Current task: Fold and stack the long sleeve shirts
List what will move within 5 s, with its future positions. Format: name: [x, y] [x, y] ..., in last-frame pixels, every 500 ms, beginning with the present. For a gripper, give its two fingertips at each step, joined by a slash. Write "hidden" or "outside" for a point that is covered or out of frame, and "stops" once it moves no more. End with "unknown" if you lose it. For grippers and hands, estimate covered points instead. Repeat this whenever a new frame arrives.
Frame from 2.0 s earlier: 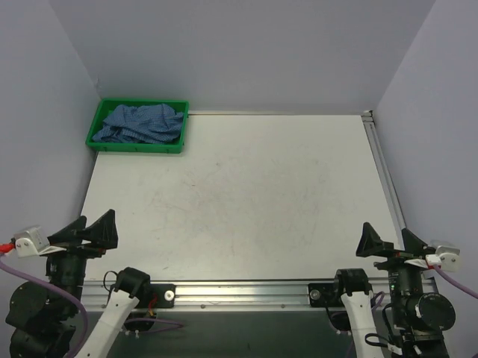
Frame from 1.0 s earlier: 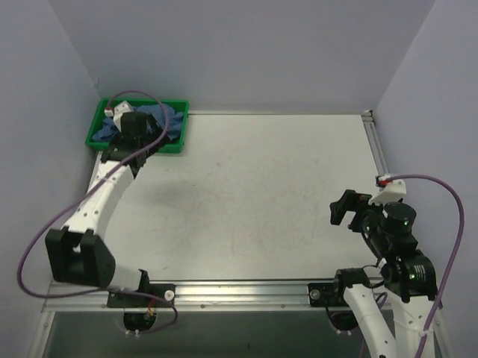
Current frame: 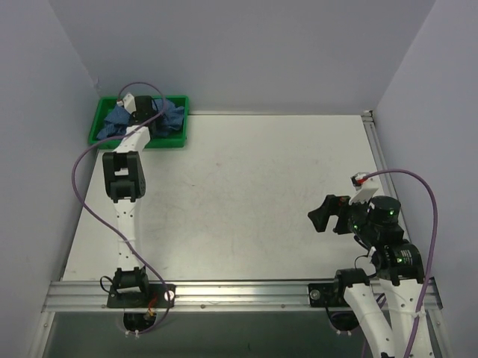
blue checked long sleeve shirt: [142, 119] [146, 112] [209, 98] [255, 159] [261, 188] [261, 188] [261, 188] [265, 189] [268, 188] [273, 187] [284, 191]
robot's left gripper: [154, 122]/[158, 116] [149, 92]/[149, 92] [184, 2]/[184, 2] [227, 202]/[245, 203] [195, 221]/[215, 217] [203, 218]/[222, 213] [208, 220]/[224, 214] [220, 225]/[233, 220] [236, 231]/[244, 228] [241, 212]/[241, 212] [247, 218]/[247, 218]
robot's right gripper: [308, 212]/[333, 208] [311, 212]/[335, 207] [318, 210]/[344, 204] [317, 215]/[343, 212] [303, 216]/[325, 222] [292, 205]/[315, 206] [273, 193]/[288, 189] [312, 190]/[312, 190] [311, 203]/[311, 203] [322, 200]/[322, 200] [324, 214]/[324, 214]

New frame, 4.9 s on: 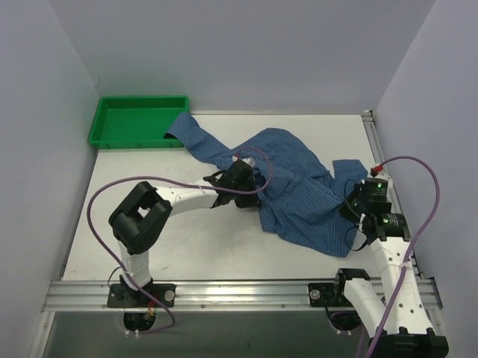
blue checked long sleeve shirt: [291, 189] [266, 195] [252, 198] [252, 199] [250, 199] [249, 199] [249, 199] [249, 199] [248, 199] [243, 201] [236, 206]
robot's left gripper: [260, 205]/[260, 205] [187, 213]/[187, 213] [177, 222]/[177, 222] [176, 221]/[176, 221] [172, 221]/[172, 221] [168, 219]/[168, 219] [169, 219]/[169, 219] [169, 219]/[169, 219] [168, 219]/[168, 219] [161, 218]/[161, 218] [134, 215]/[134, 215]
robot's right gripper: [338, 207]/[338, 207] [279, 223]/[294, 223] [283, 186]/[302, 187] [291, 200]/[303, 201] [308, 195]/[310, 195] [312, 208]/[316, 209] [303, 192]/[312, 195] [304, 193]/[309, 196] [308, 192]/[308, 192] [318, 222]/[318, 222] [319, 239]/[319, 239]

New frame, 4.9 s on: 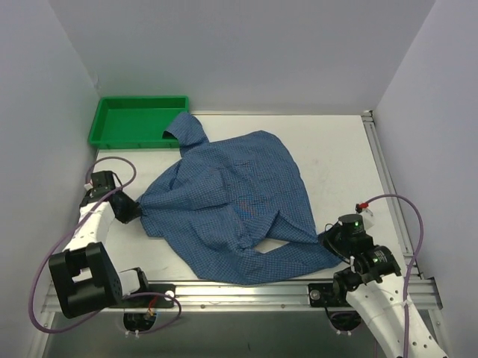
blue checked long sleeve shirt: [236, 206] [235, 208] [233, 210] [238, 212] [252, 216] [259, 219] [259, 219] [259, 219] [259, 219] [257, 214] [257, 214]
robot's left gripper: [140, 214]/[140, 214] [127, 219]/[137, 206] [155, 210]/[172, 199] [161, 227]/[177, 216] [169, 228]/[185, 218] [170, 199]/[186, 189] [185, 164]/[200, 155] [190, 152]/[203, 146] [196, 125]/[196, 125] [197, 64]/[198, 64] [184, 97]/[208, 96]
robot's right gripper: [318, 238]/[318, 238] [308, 230]/[323, 235] [279, 193]/[294, 195] [280, 191]/[292, 196] [326, 212]/[337, 223] [314, 187]/[328, 194] [286, 191]/[308, 194] [278, 199]/[300, 201] [279, 208]/[301, 211] [280, 210]/[302, 214] [295, 188]/[315, 194]

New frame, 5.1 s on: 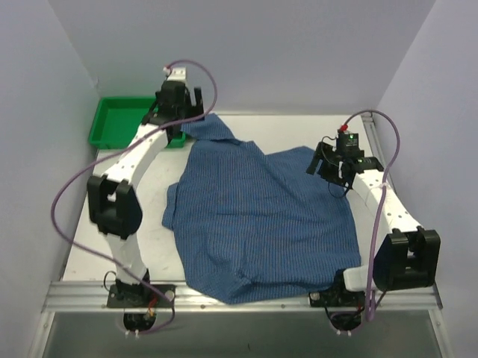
blue checked long sleeve shirt: [257, 214] [257, 213] [259, 212] [261, 210] [261, 210] [264, 196] [264, 184] [263, 184] [263, 184] [263, 184] [260, 180]
robot's left gripper: [176, 111]/[201, 109] [177, 207]/[199, 202] [177, 215]/[197, 207] [174, 219]/[195, 209] [178, 208]/[199, 201] [183, 206]/[202, 197] [180, 176]/[200, 167] [182, 222]/[205, 216] [181, 236]/[204, 229] [183, 231]/[205, 224] [167, 205]/[189, 196]
robot's right gripper: [307, 172]/[323, 177] [299, 160]/[309, 164] [315, 156]/[323, 164] [328, 154]/[339, 164] [315, 204]/[329, 212] [316, 208]/[328, 216] [318, 168]/[332, 178] [311, 205]/[331, 213] [271, 260]/[289, 251] [267, 273]/[273, 267] [258, 218]/[269, 214]

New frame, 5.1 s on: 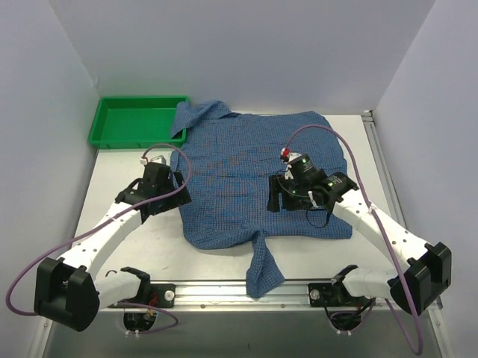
robot's left gripper: [168, 206]/[190, 198] [170, 213]/[193, 206] [170, 219]/[193, 212] [170, 219]/[193, 213] [166, 212]/[188, 206] [162, 211]/[184, 204] [159, 211]/[182, 204] [159, 212]/[181, 204] [169, 221]/[191, 214] [182, 231]/[200, 226] [182, 232]/[200, 226]
robot's right gripper: [267, 209]/[283, 207] [254, 259]/[267, 246] [276, 253]/[287, 247] [274, 244]/[285, 237] [262, 259]/[269, 250] [267, 254]/[273, 247] [256, 253]/[256, 253] [255, 273]/[257, 268] [279, 225]/[294, 224] [312, 225]/[325, 233] [332, 226]/[344, 240]

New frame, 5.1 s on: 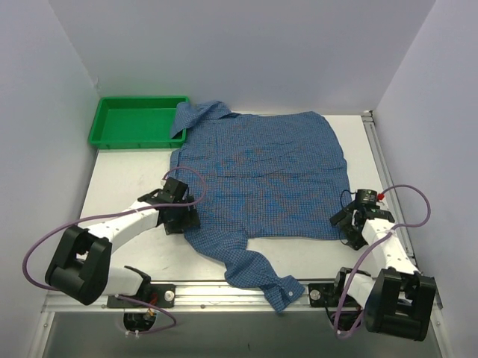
blue checked long sleeve shirt: [259, 185] [259, 185] [258, 185] [257, 184] [255, 180] [254, 179] [253, 179] [253, 179] [254, 178] [256, 169] [256, 167]
robot's left gripper: [182, 232]/[200, 226] [189, 233]/[199, 230] [189, 239]/[189, 239] [181, 227]/[182, 227] [184, 198]/[185, 198] [179, 191]/[189, 188] [155, 181]/[180, 174] [141, 205]/[166, 198] [138, 205]/[163, 198] [139, 207]/[164, 199] [148, 210]/[173, 203]
robot's right gripper: [333, 227]/[345, 242] [336, 226]/[342, 232] [341, 233]/[341, 233] [346, 222]/[346, 222] [342, 195]/[342, 195] [334, 186]/[338, 189] [274, 195]/[292, 191] [244, 272]/[251, 259] [246, 269]/[246, 268] [259, 187]/[259, 187] [264, 151]/[279, 143]

